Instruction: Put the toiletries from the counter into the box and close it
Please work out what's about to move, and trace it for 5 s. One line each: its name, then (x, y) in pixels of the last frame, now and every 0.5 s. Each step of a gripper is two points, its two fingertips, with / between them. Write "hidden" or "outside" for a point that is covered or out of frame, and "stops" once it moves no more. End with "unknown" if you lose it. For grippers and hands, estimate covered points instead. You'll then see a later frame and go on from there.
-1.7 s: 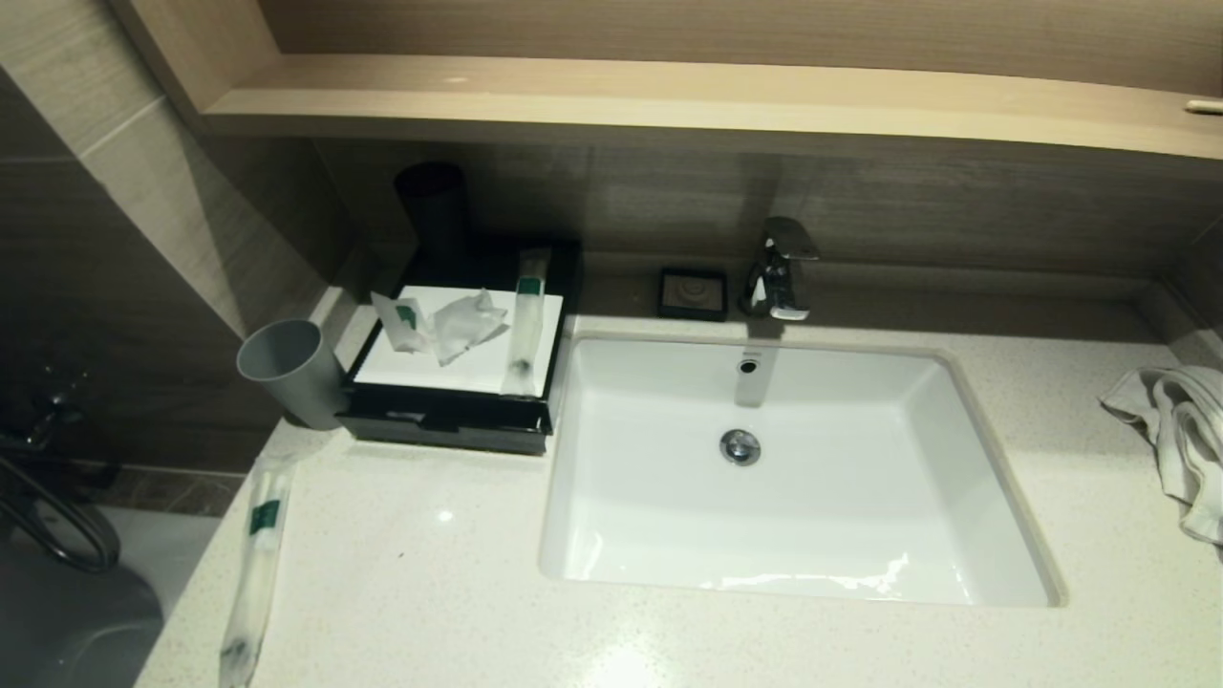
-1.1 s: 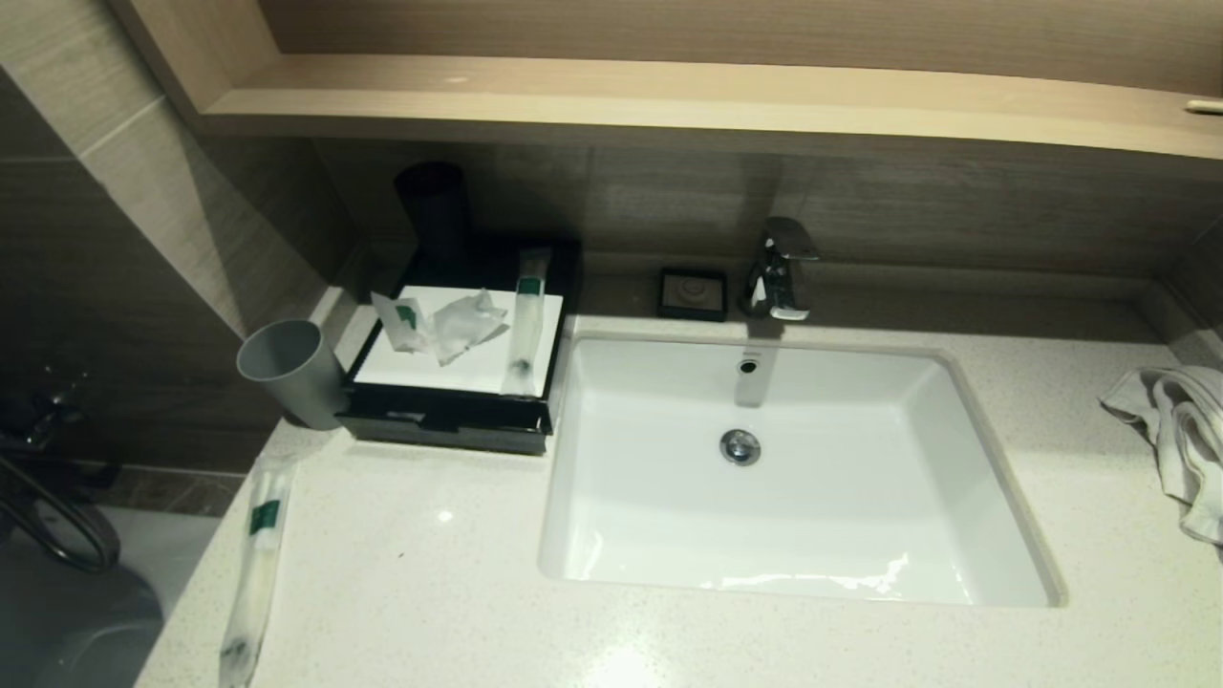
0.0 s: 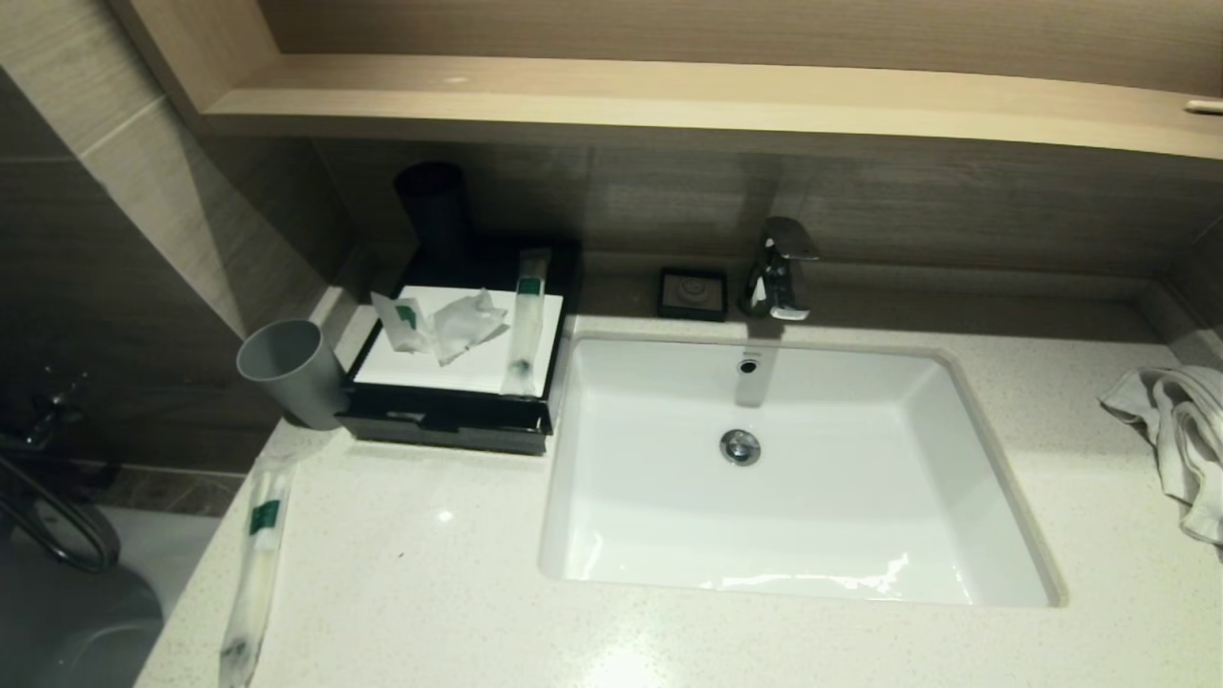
robot's left gripper: outside outside outside outside outside outside outside outside outside outside (70, 487)/(74, 487)

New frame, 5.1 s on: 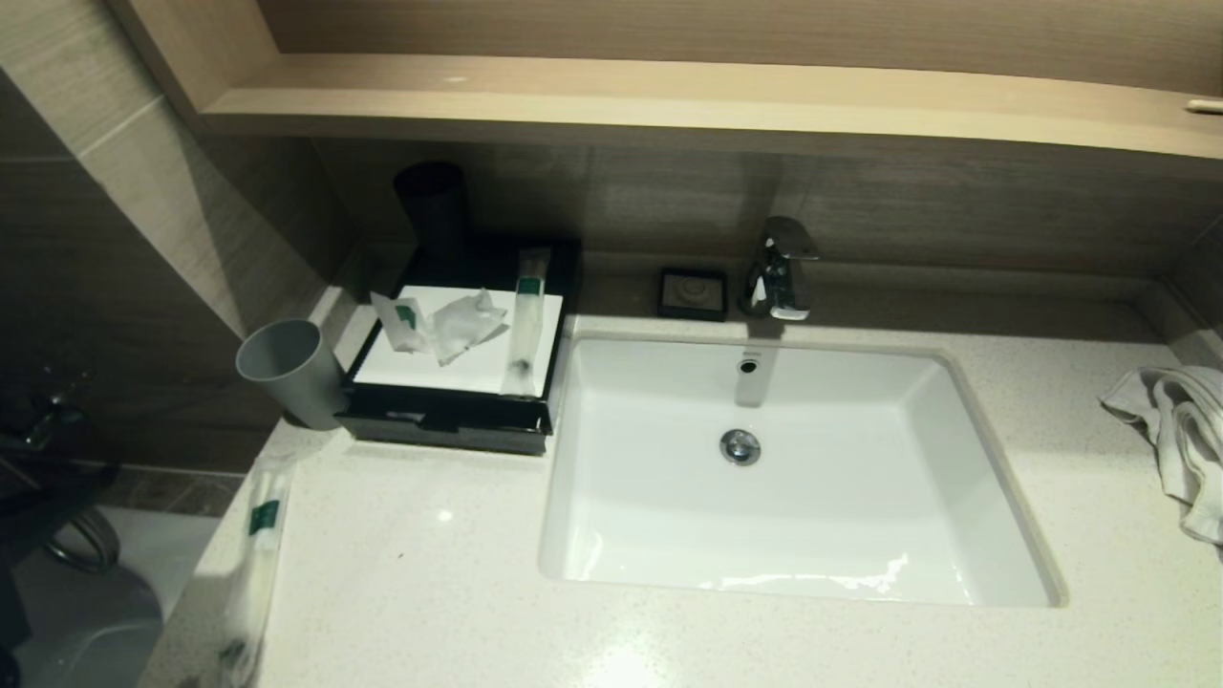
robot's left gripper: (82, 482)/(86, 483) (150, 475)/(154, 475) (193, 442)/(196, 442) (285, 411)/(288, 412) (347, 407)/(350, 408) (390, 410)/(393, 410) (410, 414)/(413, 414) (421, 418)/(424, 418) (433, 415)/(436, 415) (439, 418)/(442, 418) (445, 421)/(447, 422)

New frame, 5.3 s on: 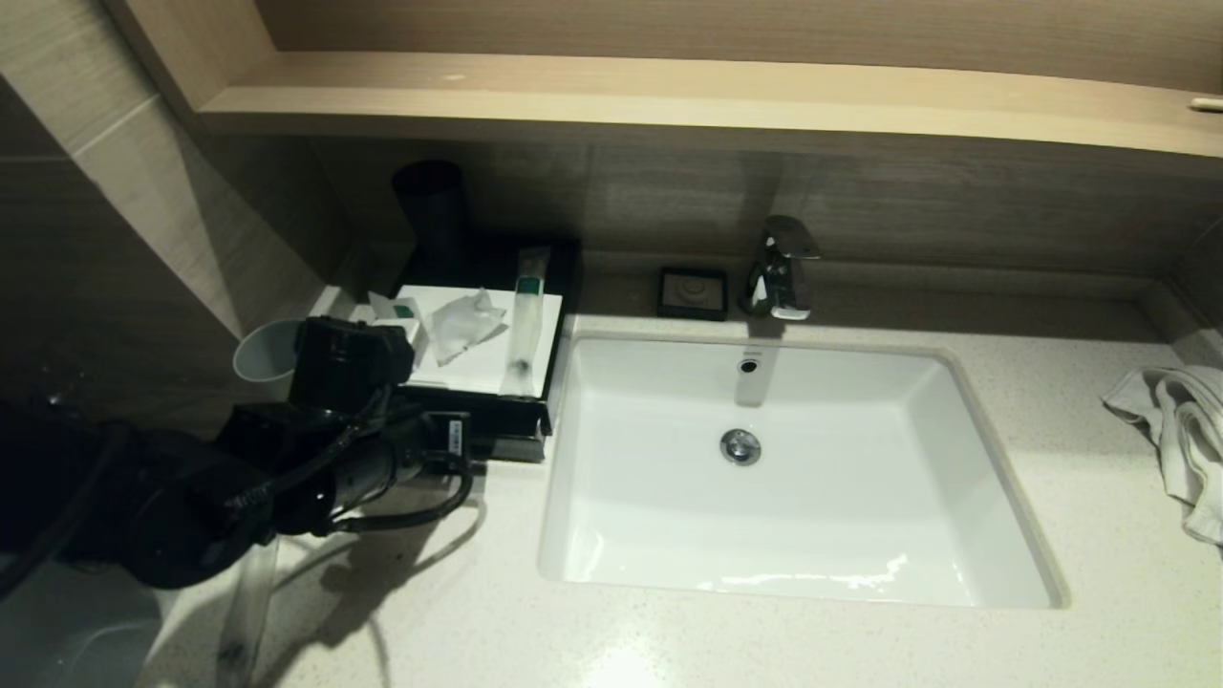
black box drawer: (457, 386) (451, 403) (444, 423) (432, 455) (424, 476) stops
long packet with green label: hidden hidden (418, 421) (408, 450) (401, 470) stops
robot's left gripper: (447, 427)/(449, 427) (442, 439)/(445, 439) (426, 470)/(428, 470) (415, 509)/(418, 509) (395, 546)/(397, 546) (378, 546)/(381, 546) (403, 509)/(406, 509) (425, 452)/(427, 452) (438, 370)/(441, 370) (460, 329)/(463, 329) (451, 321)/(479, 319)

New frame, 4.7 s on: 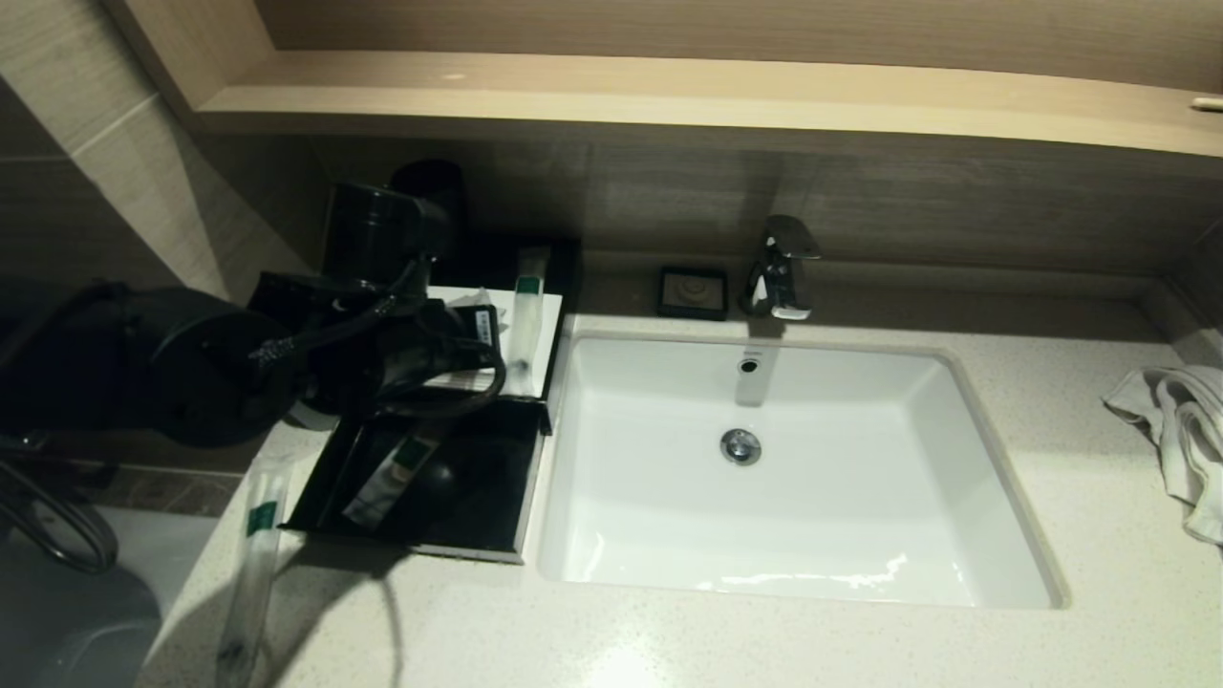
crumpled white sachet: (466, 325) hidden hidden hidden hidden hidden hidden hidden hidden hidden (422, 476)
robot's left gripper: (463, 328)/(466, 328) (440, 316)/(489, 312) (431, 304)/(511, 296) (422, 299)/(512, 291) (426, 306)/(519, 301) (426, 308)/(520, 304) (445, 307)/(494, 304) (465, 300)/(467, 299) (443, 283)/(446, 282) (424, 360)/(427, 360) (419, 449)/(422, 450)

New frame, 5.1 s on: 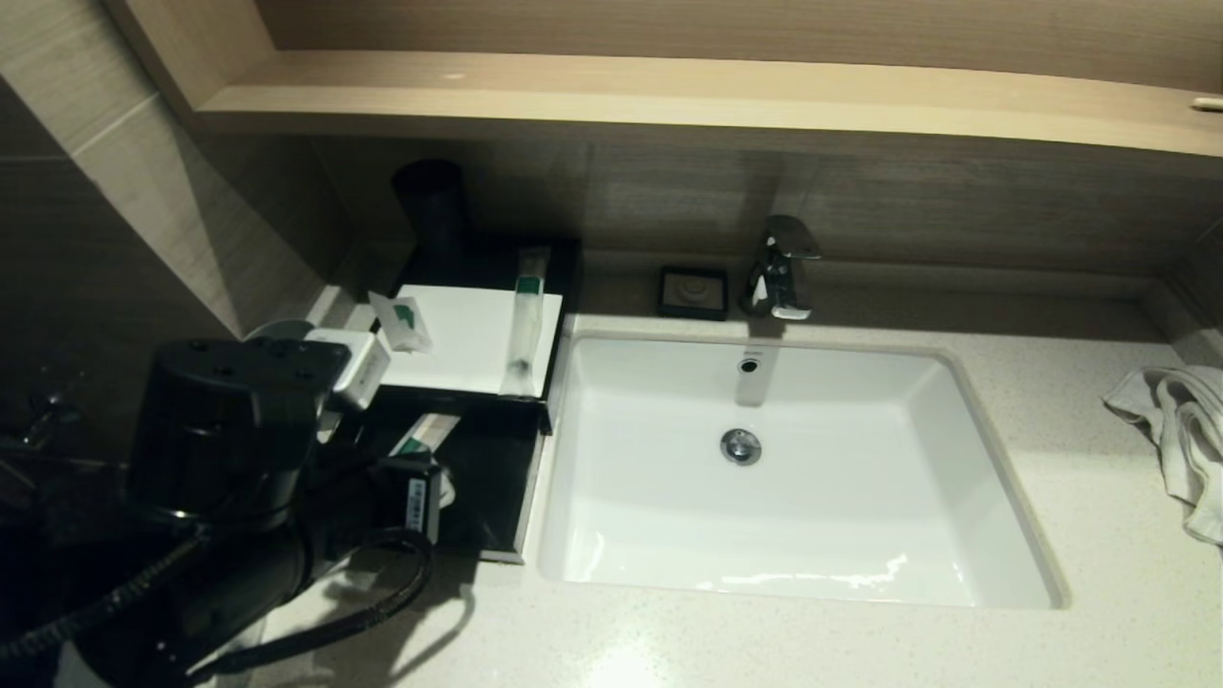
crumpled white sachet: (420, 485) hidden hidden hidden hidden hidden hidden hidden (485, 472) stops
robot's left gripper: (419, 456)/(422, 456) (439, 469)/(442, 469) (461, 464)/(464, 464) (476, 455)/(479, 456) (484, 447)/(487, 448) (484, 440)/(486, 441) (478, 432)/(499, 435) (445, 412)/(518, 422) (422, 412)/(499, 422) (429, 375)/(432, 375) (398, 319)/(400, 319)

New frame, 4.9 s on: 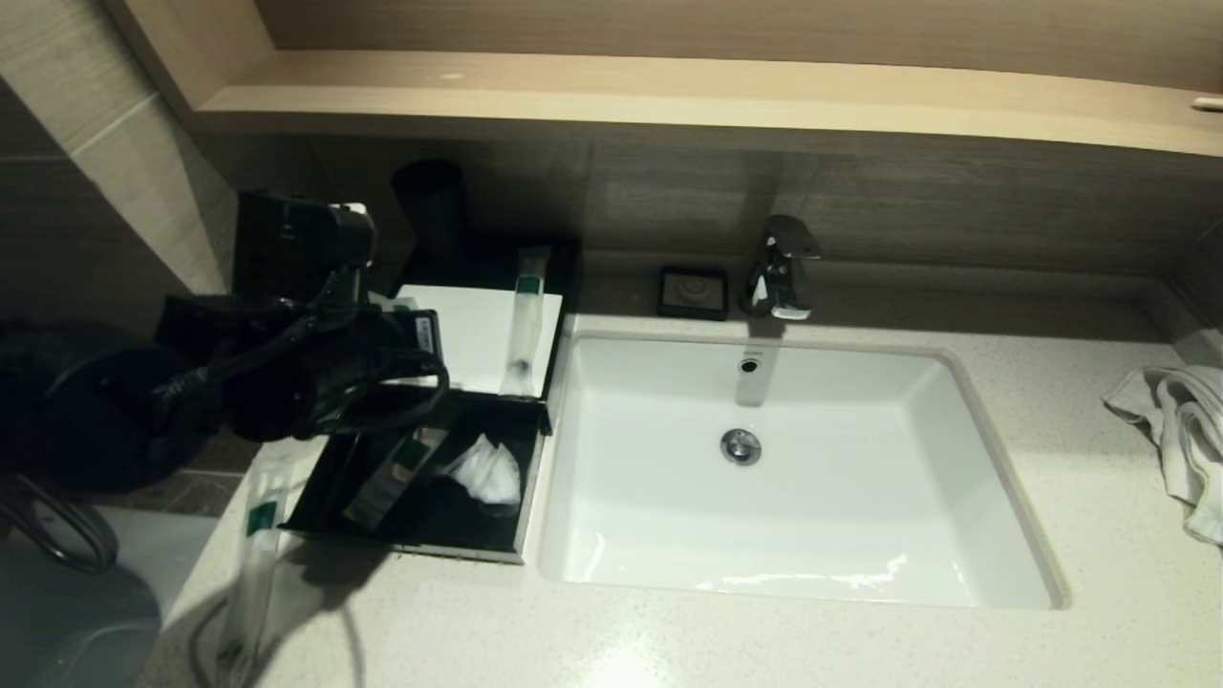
small sachet with green label: (401, 321) hidden hidden hidden hidden hidden hidden hidden hidden (418, 340) (429, 432)
robot's left gripper: (401, 329)/(403, 329) (397, 313)/(399, 313) (381, 312)/(385, 311) (343, 317)/(408, 304) (340, 332)/(428, 311) (355, 337)/(447, 312) (366, 339)/(457, 316) (396, 324)/(424, 317) (400, 310)/(402, 309) (428, 347)/(431, 347) (402, 464)/(406, 465)

